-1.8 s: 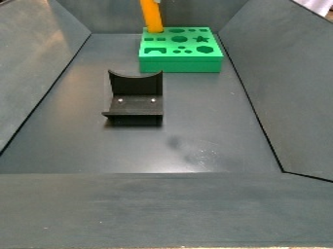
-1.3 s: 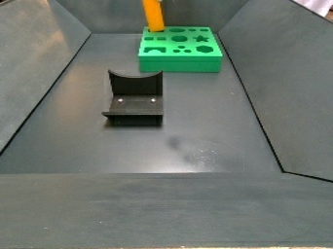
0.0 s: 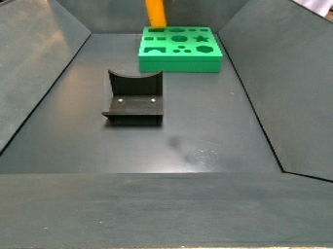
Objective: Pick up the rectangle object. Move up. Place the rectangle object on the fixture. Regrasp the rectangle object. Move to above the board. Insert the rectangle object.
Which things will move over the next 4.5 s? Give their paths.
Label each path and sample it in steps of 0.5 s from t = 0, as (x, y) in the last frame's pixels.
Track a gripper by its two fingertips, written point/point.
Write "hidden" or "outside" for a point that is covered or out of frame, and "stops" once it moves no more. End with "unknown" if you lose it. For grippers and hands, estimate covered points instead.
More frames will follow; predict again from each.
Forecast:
orange rectangular peg: (155, 5) (147, 6) (154, 7) (161, 8) (161, 8) (157, 9) (155, 9) (152, 13) (155, 19) (161, 23)
green board with shaped holes: (180, 48) (180, 48) (180, 48) (180, 48) (180, 48) (180, 48) (180, 48) (179, 48) (182, 49) (186, 51)
gripper: outside outside outside outside/(164, 0) outside/(170, 1) outside/(162, 1) outside/(162, 1) (157, 2)/(158, 6) (162, 11)/(162, 14) (167, 16)/(167, 20)

